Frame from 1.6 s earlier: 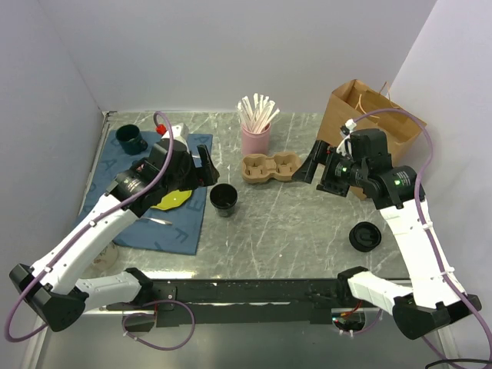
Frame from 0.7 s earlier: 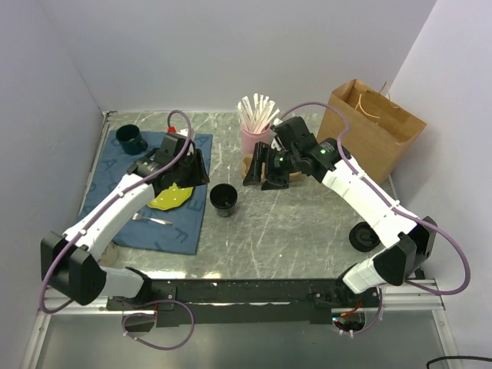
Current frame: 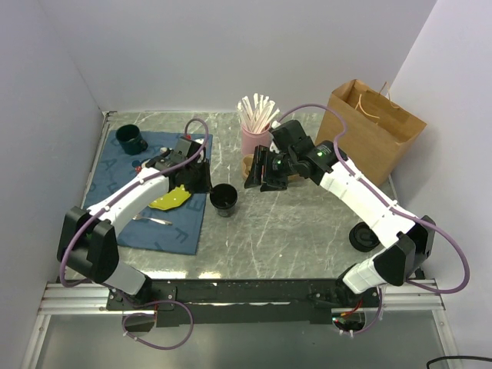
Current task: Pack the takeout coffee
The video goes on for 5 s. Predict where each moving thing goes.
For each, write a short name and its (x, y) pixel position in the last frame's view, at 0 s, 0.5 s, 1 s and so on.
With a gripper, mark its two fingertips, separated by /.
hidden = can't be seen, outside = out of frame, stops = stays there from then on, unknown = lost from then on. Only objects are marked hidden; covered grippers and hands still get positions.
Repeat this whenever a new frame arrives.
robot's right gripper: (245, 186)/(260, 189) (247, 188)/(262, 191) (247, 189)/(261, 191) (245, 189)/(260, 192) (245, 191)/(260, 194) (245, 197)/(259, 199) (238, 200)/(246, 201) stops

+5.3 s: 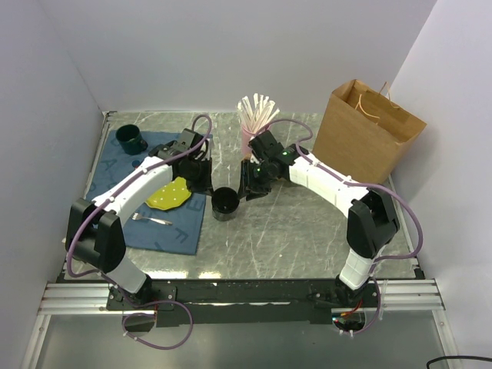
translucent black cup: (225, 203) (225, 203) (224, 199) (223, 189) (224, 180) (236, 171) (254, 198) (265, 219) stops
black cup stack: (224, 204) (224, 206) (221, 205) (217, 202) (211, 203) stops
robot's left gripper: (212, 195)/(212, 195) (213, 194)/(213, 194) (212, 190)/(212, 190) (211, 178)/(211, 178) (212, 171)/(212, 171) (219, 162)/(219, 162) (246, 191)/(246, 191) (253, 209)/(253, 209) (242, 201)/(253, 200) (220, 188)/(244, 190) (214, 188)/(239, 190)
robot's right gripper: (238, 198)/(246, 199) (238, 198)/(246, 199) (238, 193)/(246, 195) (238, 185)/(247, 187) (249, 174)/(257, 176) (258, 175)/(266, 177) (279, 188)/(288, 191) (285, 196)/(294, 198) (308, 196)/(318, 200) (348, 214)/(357, 220) (355, 223)/(363, 228)

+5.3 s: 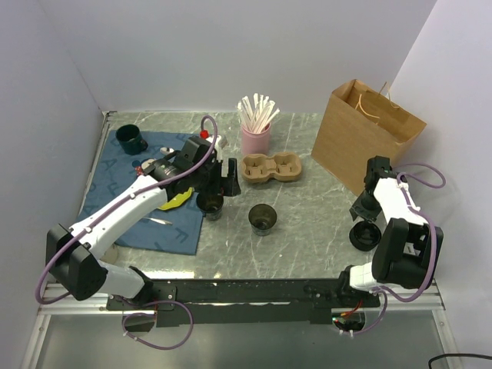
black cup lid: (365, 236) (364, 234) (368, 232) (366, 224) (315, 179) (282, 169) (271, 179) (262, 186) (260, 184) stops
robot's left gripper: (214, 189)/(239, 192) (214, 188)/(239, 191) (214, 188)/(239, 191) (215, 188)/(240, 190) (232, 176)/(252, 177) (248, 167)/(257, 169) (246, 167)/(252, 177) (247, 166)/(251, 178) (252, 171)/(254, 178) (254, 176)/(254, 176) (252, 181)/(252, 181)
robot's right gripper: (356, 220)/(362, 225) (356, 221)/(361, 224) (358, 224)/(360, 226) (362, 218)/(363, 219) (300, 172)/(301, 172) (282, 170)/(282, 170) (274, 179)/(273, 179) (263, 186)/(263, 186) (260, 184)/(260, 184) (260, 186)/(260, 186) (261, 190)/(258, 189)

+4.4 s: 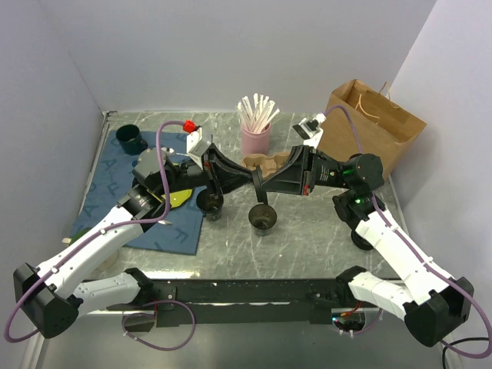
black cup lid: (260, 184) (257, 185) (257, 185) (263, 194) (268, 209) (265, 210) (262, 215) stops
robot's left gripper: (254, 174)/(254, 177) (253, 181)/(253, 181) (246, 176)/(246, 176) (255, 194)/(255, 194) (256, 209)/(256, 209) (254, 209)/(254, 209) (251, 213)/(251, 213) (249, 212)/(255, 212) (247, 200)/(258, 199) (241, 203)/(251, 202) (236, 204)/(245, 204)
robot's right gripper: (260, 185)/(260, 185) (260, 190)/(258, 189) (282, 165)/(291, 167) (309, 188)/(334, 195) (317, 203)/(343, 208) (315, 202)/(341, 205) (315, 201)/(341, 204) (314, 198)/(340, 202) (297, 201)/(321, 202) (274, 199)/(294, 202) (269, 204)/(287, 207)

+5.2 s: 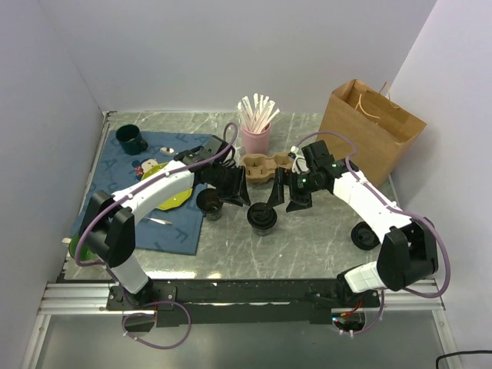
robot's left gripper: (241, 204)/(249, 204) (244, 205)/(250, 204) (246, 207)/(253, 207) (248, 209)/(254, 209) (248, 206)/(256, 206) (245, 210)/(256, 211) (248, 212)/(256, 213) (250, 213)/(257, 214) stops
robot's right gripper: (268, 206)/(286, 209) (267, 209)/(284, 213) (266, 211)/(282, 215) (264, 213)/(279, 216) (266, 215)/(278, 217) (266, 214)/(277, 217) (266, 215)/(275, 217) (265, 215)/(277, 218) (274, 208)/(284, 211) (274, 209)/(280, 211) (276, 212)/(279, 214)

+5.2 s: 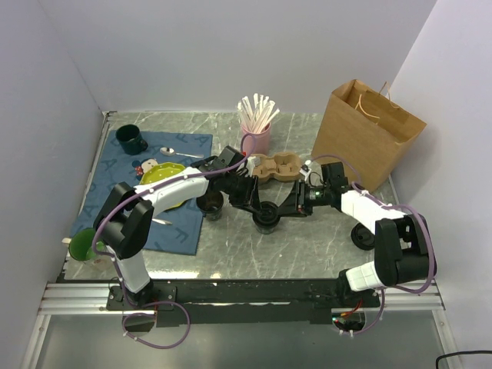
robot's right gripper: (277, 213)/(280, 215) (279, 204)/(284, 208) (277, 203)/(285, 208) (273, 209)/(281, 213) stops

